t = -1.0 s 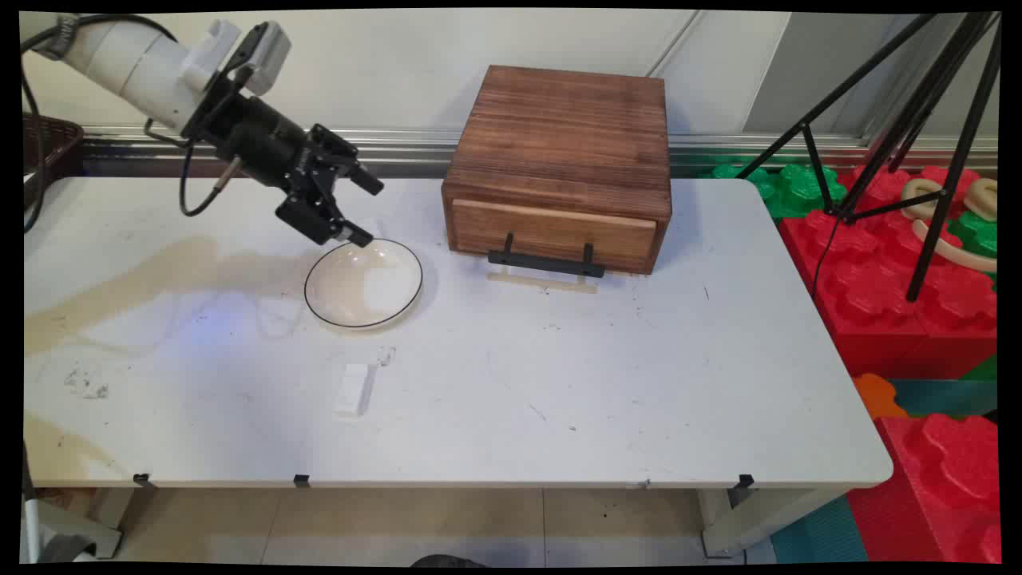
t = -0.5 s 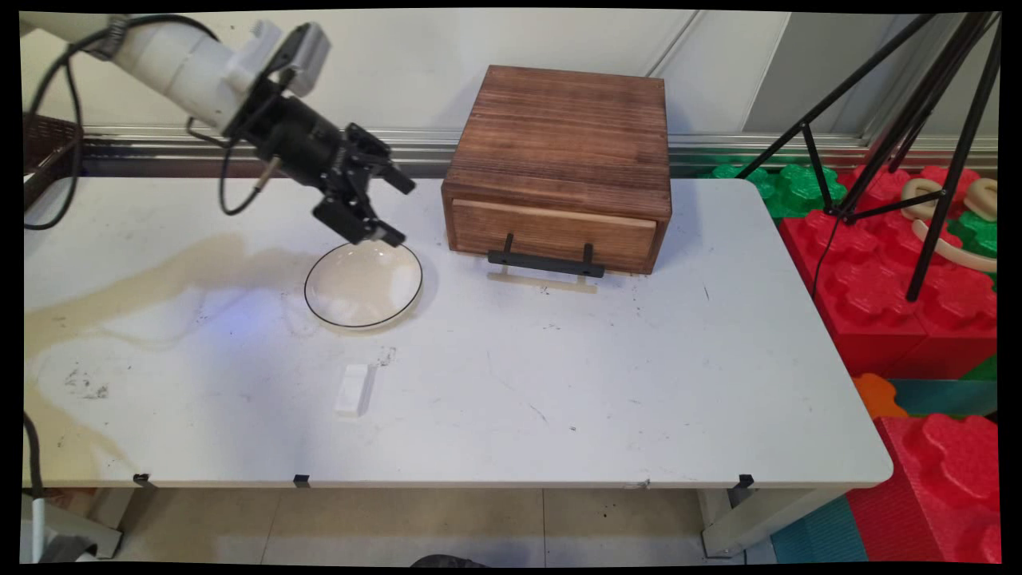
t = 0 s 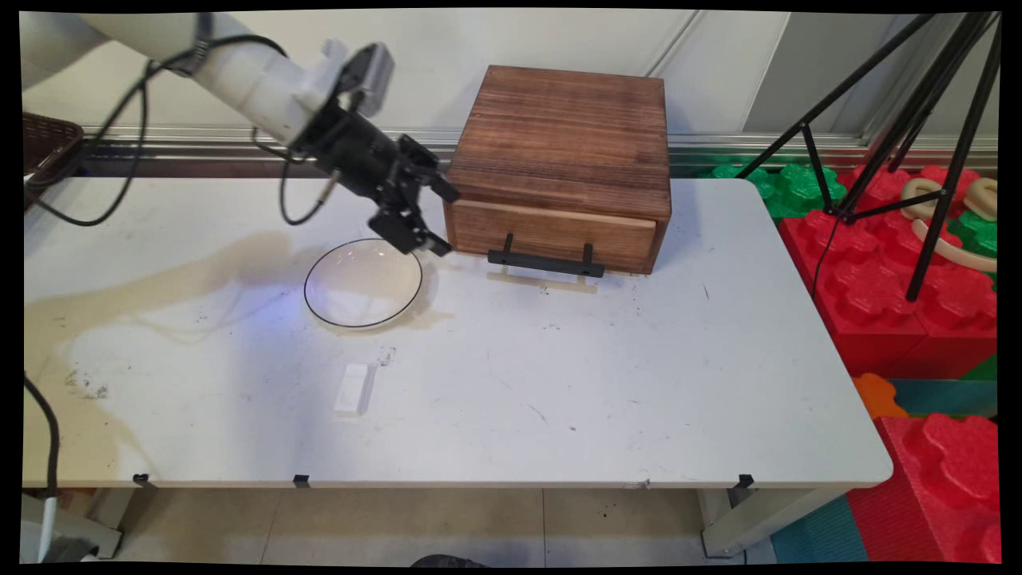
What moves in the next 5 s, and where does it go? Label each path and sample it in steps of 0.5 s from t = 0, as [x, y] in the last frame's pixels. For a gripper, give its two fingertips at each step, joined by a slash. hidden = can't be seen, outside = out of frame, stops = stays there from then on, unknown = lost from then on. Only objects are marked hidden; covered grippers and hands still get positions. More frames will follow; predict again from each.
wooden drawer with black handle: [562, 172] [562, 172] [562, 172] [562, 172] [562, 172] [562, 175] [561, 185] [560, 201] [557, 221] [555, 242] [553, 262]
silver fork: hidden hidden hidden hidden hidden hidden hidden [560, 226] [558, 245] [556, 266] [554, 285]
silver knife: hidden hidden hidden hidden hidden hidden hidden hidden [552, 222] [550, 239] [547, 257]
white cutlery rest: hidden hidden hidden hidden hidden hidden hidden [585, 213] [584, 230] [582, 250] [581, 269]
black robot gripper: [457, 196]/[447, 251] [496, 212]/[487, 265] [515, 227]/[507, 279] [525, 243]/[518, 294] [530, 253]/[524, 306] [533, 260]/[527, 313] [534, 271]/[525, 326] [530, 291]/[520, 347] [526, 314]/[513, 373] [520, 341]/[505, 403] [516, 365]/[497, 432]

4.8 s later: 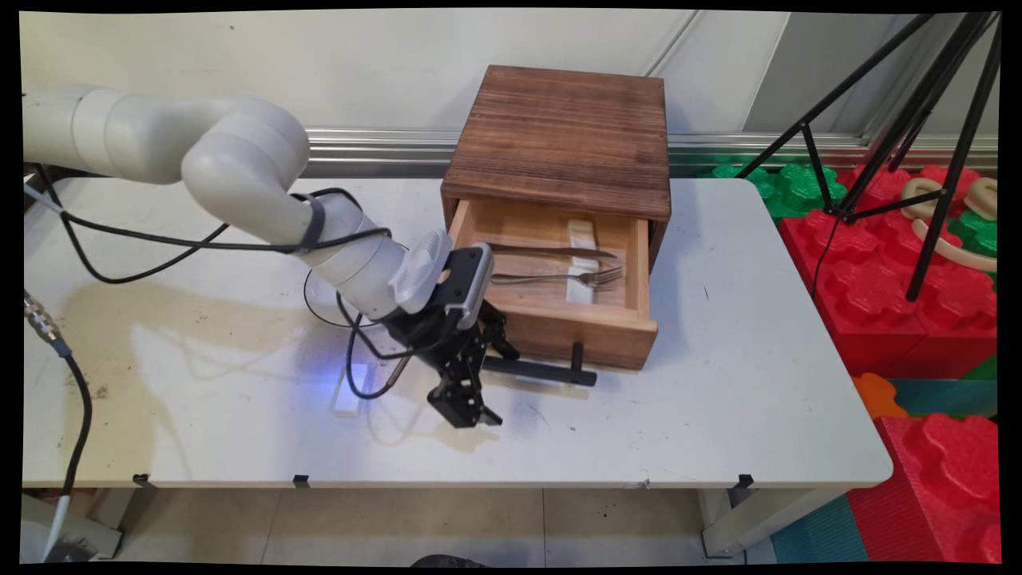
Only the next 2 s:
wooden drawer with black handle: [554, 254] [551, 273] [550, 287] [548, 299] [546, 308]
silver fork: [554, 278] [553, 296] [552, 308] [551, 320] [549, 326]
silver knife: [548, 251] [546, 267] [545, 279] [544, 288] [543, 295]
white cutlery rest: [581, 262] [580, 278] [579, 292] [577, 304] [577, 311]
black robot gripper: [517, 356]/[500, 422] [513, 379]/[494, 449] [510, 395]/[490, 469] [508, 410]/[485, 488] [506, 422]/[484, 502]

